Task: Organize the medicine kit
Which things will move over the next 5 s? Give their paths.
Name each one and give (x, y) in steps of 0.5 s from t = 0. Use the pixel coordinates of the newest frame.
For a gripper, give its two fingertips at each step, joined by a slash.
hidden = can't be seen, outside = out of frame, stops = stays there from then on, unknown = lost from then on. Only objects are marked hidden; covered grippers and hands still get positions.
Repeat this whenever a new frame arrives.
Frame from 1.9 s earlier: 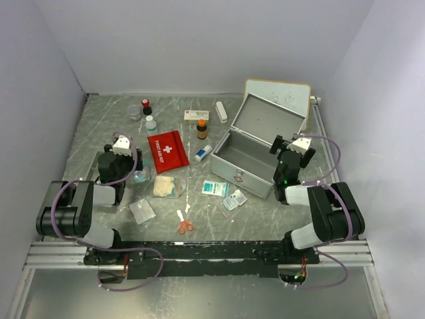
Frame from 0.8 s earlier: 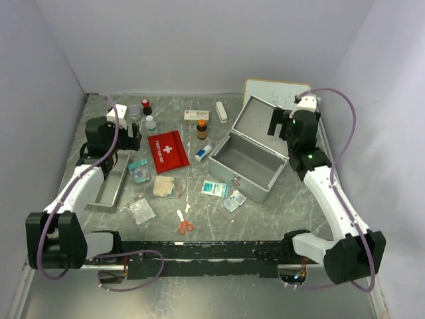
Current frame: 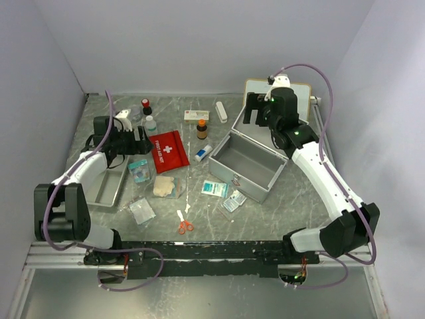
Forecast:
red first aid pouch: (168, 152) (169, 152) (176, 151) (178, 147) (165, 119) (152, 84) (147, 75) (147, 75) (163, 84) (174, 90) (172, 91)
robot's left gripper: (137, 146)/(153, 147) (151, 157)/(165, 153) (162, 151)/(166, 149) (166, 153)/(166, 153) (153, 113)/(153, 113) (138, 79)/(138, 79) (131, 68)/(131, 68) (133, 75)/(133, 75) (133, 84)/(139, 81) (114, 66)/(123, 70) (129, 75)/(130, 81)
robot's right gripper: (245, 111)/(270, 111) (233, 108)/(258, 108) (234, 110)/(260, 109) (227, 114)/(252, 112) (212, 114)/(235, 113) (183, 94)/(200, 97) (171, 83)/(182, 91) (159, 84)/(167, 93) (166, 85)/(166, 85) (181, 87)/(181, 87) (180, 115)/(180, 114)

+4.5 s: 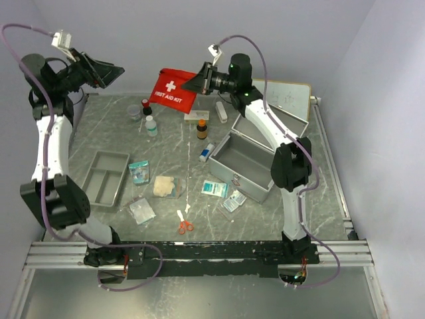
red first aid pouch: (174, 90) (172, 91) (169, 92) (167, 93) (165, 95) (162, 96) (160, 97) (157, 93) (152, 86) (148, 78) (144, 71)
robot's left gripper: (113, 66)/(123, 70) (128, 75)/(130, 81) (140, 83)/(139, 88) (121, 68)/(121, 77) (79, 42)/(88, 57) (113, 68)/(126, 82) (119, 83)/(132, 97) (121, 73)/(132, 86) (134, 76)/(136, 92) (144, 86)/(142, 96) (141, 84)/(141, 84)
robot's right gripper: (181, 87)/(181, 87) (180, 114)/(181, 114) (170, 123)/(171, 123) (164, 120)/(164, 120) (155, 124)/(155, 123) (154, 131)/(155, 130) (155, 121)/(156, 120) (175, 91)/(176, 90) (171, 91)/(172, 90) (162, 91)/(162, 90) (158, 116)/(165, 95)

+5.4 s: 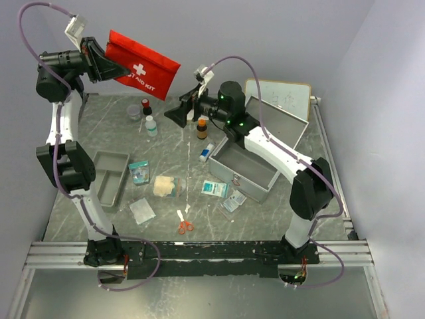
red first aid pouch: (141, 65) (132, 49) (122, 33) (123, 35) (127, 41) (130, 47) (134, 52) (137, 58) (141, 64) (144, 69) (148, 75)
robot's left gripper: (130, 71)/(130, 71) (121, 64)/(121, 64) (111, 37)/(111, 37) (118, 50)/(118, 50) (123, 53)/(123, 53) (131, 58)/(131, 58) (142, 70)/(142, 70) (140, 73)/(148, 74) (134, 68)/(153, 79) (141, 66)/(157, 83) (147, 82)/(159, 99)
robot's right gripper: (164, 114)/(178, 99) (158, 111)/(171, 96) (156, 108)/(168, 96) (164, 87)/(166, 81) (164, 72)/(161, 64) (158, 74)/(154, 67) (157, 71)/(155, 67) (160, 71)/(160, 71) (170, 80)/(170, 80) (172, 107)/(172, 106) (180, 105)/(180, 105)

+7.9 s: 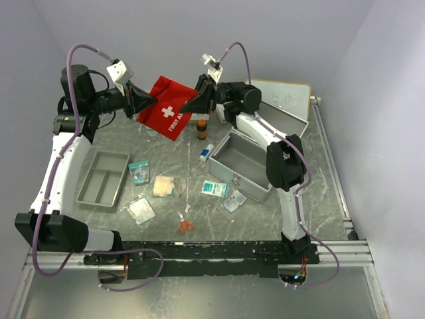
red first aid pouch: (168, 108) (166, 107) (163, 106) (161, 105) (158, 105) (156, 104) (153, 103) (151, 102) (148, 102) (146, 101) (143, 100)
robot's left gripper: (156, 99)/(156, 99) (157, 100)/(160, 105) (159, 104)/(160, 107) (161, 109)/(161, 112) (161, 109)/(161, 116) (158, 110)/(159, 115) (153, 106)/(154, 111) (156, 110)/(156, 114) (159, 113)/(159, 114) (159, 112)/(159, 112) (146, 97)/(146, 97)
robot's right gripper: (179, 110)/(179, 110) (178, 111)/(178, 110) (179, 111)/(178, 111) (180, 113)/(179, 112) (180, 114)/(180, 113) (180, 114)/(180, 114) (180, 115)/(180, 114) (180, 115)/(180, 114) (180, 115)/(180, 114) (181, 116)/(181, 116) (188, 127)/(179, 113)

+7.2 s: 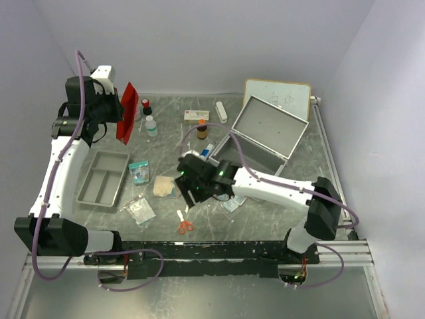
orange-handled scissors: (184, 223) (184, 223) (184, 223) (184, 223) hidden hidden (183, 221) (181, 215) (177, 191) (166, 142) (143, 130)
robot's right gripper: (188, 203)/(203, 194) (180, 220)/(191, 215) (179, 226)/(188, 223) (180, 231)/(187, 228) (183, 230)/(190, 227) (183, 230)/(190, 227) (184, 225)/(185, 225) (185, 220)/(185, 220) (177, 194)/(178, 194) (166, 144)/(167, 144) (142, 134)/(142, 134)

